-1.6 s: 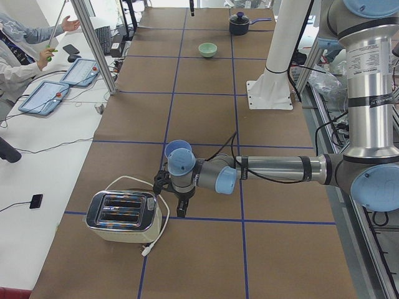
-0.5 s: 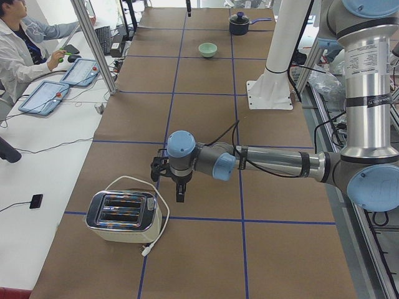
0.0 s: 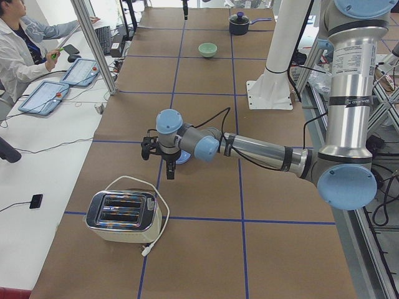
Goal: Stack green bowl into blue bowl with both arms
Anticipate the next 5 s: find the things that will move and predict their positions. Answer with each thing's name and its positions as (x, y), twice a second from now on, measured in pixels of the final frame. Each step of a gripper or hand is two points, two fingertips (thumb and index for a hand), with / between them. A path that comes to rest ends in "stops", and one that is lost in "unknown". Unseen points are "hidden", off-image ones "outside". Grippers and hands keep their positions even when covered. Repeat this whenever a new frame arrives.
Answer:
blue bowl: (178, 151) (178, 151) (178, 151) (178, 151) (178, 151) (178, 151) (177, 145) (176, 140) (175, 133) (179, 113) (183, 93)
hand on the left: (59, 52)/(58, 55) (57, 53)/(56, 56) (55, 54)/(55, 57) (53, 55)/(53, 59) (49, 55)/(50, 59) (47, 58)/(50, 62) (48, 58)/(49, 62) (48, 58)/(48, 62) (48, 59)/(47, 62) (50, 59)/(49, 63) (52, 59)/(50, 63)
robot's left gripper: (172, 178)/(173, 159) (174, 164)/(174, 147) (170, 168)/(171, 151) (172, 164)/(173, 148) (173, 167)/(174, 152) (175, 164)/(176, 155) (176, 162)/(176, 158) (176, 159)/(176, 158) (175, 142)/(175, 142) (180, 118)/(180, 118) (189, 96)/(189, 96)
robot's right gripper: (186, 19)/(185, 13) (190, 23)/(188, 18) (195, 27)/(192, 23) (200, 32)/(197, 28) (201, 34)/(199, 30) (202, 34)/(199, 31) (202, 35)/(199, 31) (202, 35)/(199, 31) (202, 35)/(199, 31) (203, 37)/(200, 33) (205, 41)/(201, 37)

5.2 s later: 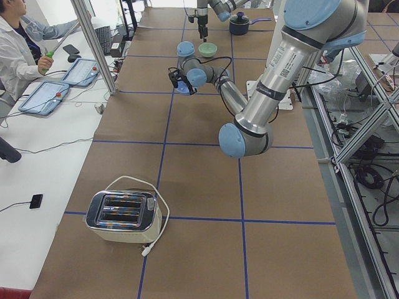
blue bowl: (185, 85) (190, 84) (193, 83) (194, 86) stops
robot's left gripper: (193, 93)/(193, 93) (199, 89)/(199, 89) (198, 92)/(198, 91) (198, 95)/(198, 94) (198, 95)/(198, 95) (199, 98)/(196, 91) (197, 95)/(194, 86) (191, 94)/(188, 84) (187, 98)/(184, 87) (184, 108)/(183, 97) (184, 109)/(182, 98)

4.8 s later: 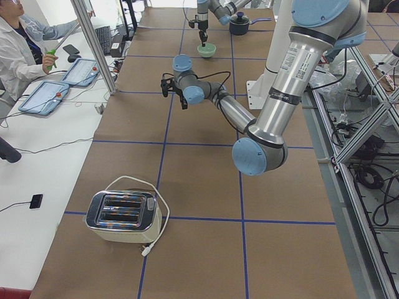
green bowl: (206, 50) (203, 50) (200, 50) (194, 50) (191, 56) (192, 65) (193, 73) (194, 79) (193, 83) stops
reacher stick with green handle: (64, 40) (68, 41) (73, 42) stops
hand on the left: (57, 57)/(54, 62) (61, 58)/(60, 62) (65, 58)/(65, 63) stops
robot's left gripper: (184, 109)/(182, 98) (183, 110)/(182, 100) (183, 114)/(182, 104) (182, 121)/(182, 111) (183, 129)/(184, 118) (184, 136)/(185, 125) (184, 138)/(185, 127) stops
robot's right gripper: (204, 46)/(203, 45) (203, 46)/(203, 46) (198, 46)/(198, 46) (192, 47)/(192, 47) (188, 51)/(187, 51) (191, 62)/(191, 62) (192, 69)/(191, 69) (193, 73)/(193, 73) (191, 76)/(191, 76) stops

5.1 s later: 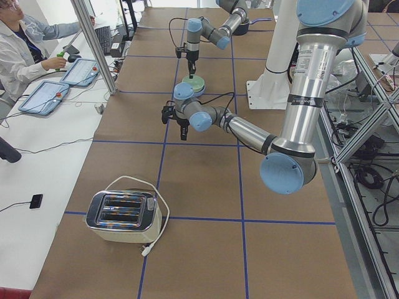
reacher stick with green handle: (72, 43) (72, 43) (72, 43) (72, 43) (65, 42) (59, 42) (54, 40) (52, 36) (50, 32) (48, 30) (47, 30)
hand on the left: (65, 59)/(65, 62) (65, 59)/(65, 62) (65, 59)/(65, 62) (65, 59)/(65, 62) (58, 57)/(59, 61) (51, 55)/(53, 60) (47, 54)/(49, 58) (48, 52)/(51, 57) (50, 51)/(52, 56) stops
robot's left gripper: (184, 139)/(186, 129) (184, 139)/(185, 128) (184, 139)/(185, 128) (183, 140)/(184, 129) (182, 140)/(184, 129) (182, 140)/(184, 130) (181, 146)/(184, 135) (176, 169)/(181, 155) (176, 184)/(181, 167) (178, 197)/(182, 178) (179, 199)/(182, 180)
robot's right gripper: (191, 78)/(191, 78) (191, 78)/(191, 78) (191, 78)/(190, 77) (191, 79)/(189, 76) (191, 79)/(189, 72) (188, 65)/(185, 59) (181, 46)/(180, 42) (181, 35)/(181, 30) (186, 29)/(186, 24) (189, 24)/(190, 18) (191, 19)/(192, 13)

